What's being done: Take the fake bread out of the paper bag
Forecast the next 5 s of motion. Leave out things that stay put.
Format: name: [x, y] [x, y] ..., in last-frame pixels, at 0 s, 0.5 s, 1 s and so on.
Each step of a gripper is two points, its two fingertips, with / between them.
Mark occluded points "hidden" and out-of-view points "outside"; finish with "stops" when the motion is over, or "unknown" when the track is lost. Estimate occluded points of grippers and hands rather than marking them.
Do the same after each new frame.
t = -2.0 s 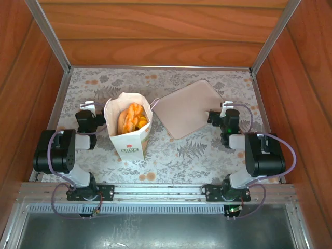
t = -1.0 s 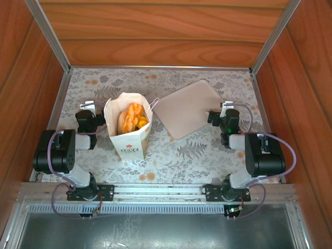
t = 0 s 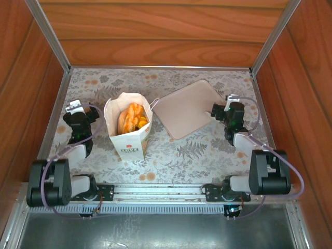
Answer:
white printed paper bag: [129, 126] [129, 126] [129, 126] [129, 126] [129, 126] [129, 126] [129, 126] [129, 126] [128, 125] [124, 114] [122, 104]
braided bread: [132, 118] [132, 118] [132, 118] [132, 118] [132, 118] [132, 118] [132, 118] [132, 118] [132, 117] [127, 106] [126, 95]
oval bread loaf: [124, 121] [124, 121] [124, 121] [124, 121] [124, 121] [124, 121] [124, 121] [123, 121] [123, 120] [119, 109] [118, 97]
yellow ridged bread roll: [142, 122] [142, 122] [142, 122] [142, 122] [142, 122] [142, 122] [142, 122] [142, 122] [141, 121] [136, 110] [135, 99]
robot's left gripper: [70, 110]/[89, 103] [58, 97]/[76, 86] [73, 95]/[89, 85] [107, 102]/[125, 99] [95, 108]/[116, 103] [96, 119]/[117, 113] [100, 118]/[111, 114] [106, 118]/[110, 117] [108, 114]/[108, 114] [106, 103]/[106, 103] [106, 90]/[106, 90]
robot's right gripper: [215, 104]/[233, 106] [219, 106]/[236, 112] [201, 119]/[218, 124] [193, 127]/[206, 131] [188, 130]/[200, 133] [186, 130]/[198, 133] [183, 130]/[194, 133] [181, 131]/[192, 133] [175, 132]/[185, 133] [169, 126]/[179, 128] [193, 99]/[205, 102]

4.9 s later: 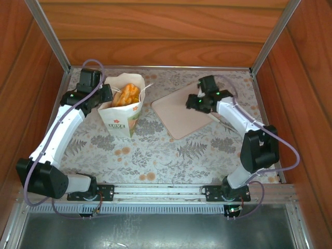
white printed paper bag: [122, 105] [122, 99] [123, 95] [123, 93] stops
braided bread: [126, 95] [128, 91] [128, 87] [126, 86] [128, 88] [129, 88] [129, 89] [129, 89] [129, 90] [128, 90] [126, 92]
oval bread loaf: [118, 98] [119, 92] [118, 88] [117, 86] [119, 86] stops
yellow ridged bread roll: [134, 100] [135, 95] [134, 93] [132, 92] [135, 95] [136, 96] [136, 97] [135, 97] stops
white-tipped metal tongs: [227, 119] [227, 119] [227, 119] [226, 119] [222, 123] [213, 128] [211, 127] [206, 129] [195, 134] [191, 136] [190, 136]
robot's left gripper: [106, 92]/[106, 92] [106, 84]/[107, 84] [107, 80]/[107, 80] [104, 77]/[104, 77] [108, 75]/[108, 75] stops
robot's right gripper: [186, 104]/[198, 108] [218, 93]/[228, 100] [226, 100]/[235, 110] [223, 106]/[232, 118] [216, 113]/[227, 124] [203, 126]/[218, 134] [203, 134]/[219, 141] [201, 135]/[209, 137] [189, 141]/[197, 141] [185, 149]/[198, 147] [183, 144]/[198, 145]

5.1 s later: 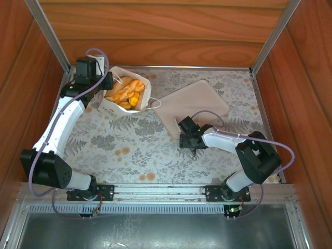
white printed paper bag: [125, 92] [125, 95] [126, 98] [130, 102] [134, 105] [136, 106] [138, 107] [140, 108] stops
braided bread: [126, 92] [126, 93] [127, 95] [132, 100] [135, 104] [137, 105] [139, 104] [141, 105] stops
oval bread loaf: [119, 86] [121, 87] [125, 89] [131, 93] [134, 96] [136, 97] [137, 98] [139, 99] stops
yellow ridged bread roll: [134, 100] [134, 101] [136, 105] [139, 109] [141, 112] [143, 113] [144, 113] stops
white-tipped metal tongs: [190, 136] [191, 132] [190, 125] [186, 115] [180, 115] [176, 121] [171, 124] [167, 123] [164, 122] [162, 119] [161, 116]
robot's left gripper: [110, 76]/[110, 76] [109, 78]/[109, 78] [117, 81]/[117, 81] [127, 84]/[127, 84] [129, 86]/[129, 86] [129, 87]/[129, 87] [133, 88]/[133, 88] [138, 91]/[138, 91] [140, 93]/[140, 93] [141, 95]/[141, 95] [141, 96]/[141, 96]
robot's right gripper: [183, 143]/[198, 144] [188, 143]/[193, 143] [187, 130]/[191, 130] [182, 119]/[185, 119] [175, 123]/[177, 123] [174, 128]/[178, 129] [170, 130]/[174, 131] [165, 130]/[169, 132] [162, 128]/[168, 132] [161, 123]/[166, 128] [159, 120]/[164, 125]

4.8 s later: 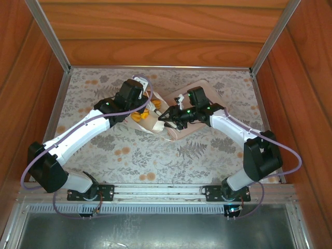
white-tipped metal tongs: [161, 116] [161, 117] [161, 116] [163, 118] [163, 119] [161, 116] [161, 115] [161, 115] [164, 117] [168, 120] [163, 116]
robot's left gripper: [141, 96]/[141, 96] [141, 96]/[141, 96] [141, 97]/[141, 97] [141, 96]/[141, 96] [141, 95]/[141, 95] [141, 94]/[141, 94] [142, 95]/[142, 95] [141, 95]/[141, 95] [139, 89]/[139, 89] stops
robot's right gripper: [159, 119]/[165, 125] [159, 121]/[165, 126] [159, 120]/[164, 125] [160, 121]/[164, 124] [160, 122]/[165, 127] [159, 121]/[165, 127] [157, 118]/[163, 124] [158, 118]/[160, 121] [162, 121]/[164, 124] [166, 124]/[169, 126] [159, 119]/[161, 121]

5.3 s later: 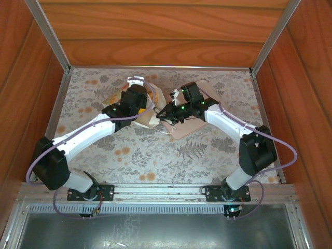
white printed paper bag: [135, 104] [133, 105] [131, 105] [130, 105] [131, 106] [132, 108] [133, 108] [133, 108] [133, 108] [131, 109] [129, 109]
braided bread: [140, 102] [144, 103] [148, 104] [162, 104] [185, 105] [199, 108] [200, 111] [195, 111] [190, 110] stops
white-tipped metal tongs: [160, 114] [163, 116] [165, 119] [179, 118] [201, 118] [213, 117] [214, 115] [212, 111] [209, 106] [206, 118] [204, 126]
robot's left gripper: [137, 90]/[137, 90] [137, 89]/[137, 89] [135, 89]/[135, 89] [134, 88]/[134, 88] [132, 87]/[132, 87] [130, 87]/[130, 87] [131, 87]/[131, 87] [131, 87]/[131, 87] [131, 87]/[131, 87] [129, 86]/[129, 86] [127, 88]/[127, 88]
robot's right gripper: [157, 117]/[160, 119] [157, 120]/[160, 122] [162, 123]/[165, 125] [174, 122]/[177, 124] [198, 122]/[203, 124] [211, 123]/[216, 125] [209, 120]/[214, 122] [205, 112]/[211, 117] [203, 109]/[209, 114] [203, 119]/[207, 124] [200, 130]/[203, 134]

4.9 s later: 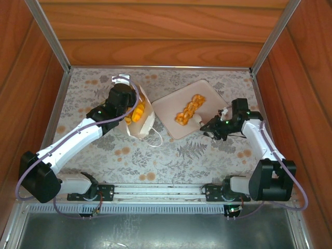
braided bread: [190, 109] [190, 109] [190, 109] [190, 100] [190, 95] [189, 94] [189, 94] [188, 93] [191, 91] stops
white-tipped metal tongs: [204, 127] [202, 126] [198, 128] [199, 118] [198, 111] [191, 112] [185, 112] [180, 112] [184, 106] [184, 104] [183, 113]
robot's right gripper: [200, 129]/[204, 133] [198, 128]/[200, 132] [194, 130]/[197, 133] [194, 119]/[196, 122] [193, 113]/[196, 116] [189, 112]/[191, 115] [178, 108]/[181, 111] [177, 113]/[179, 116] [180, 107]/[182, 110] [180, 106]/[183, 109] [181, 117]/[185, 119]

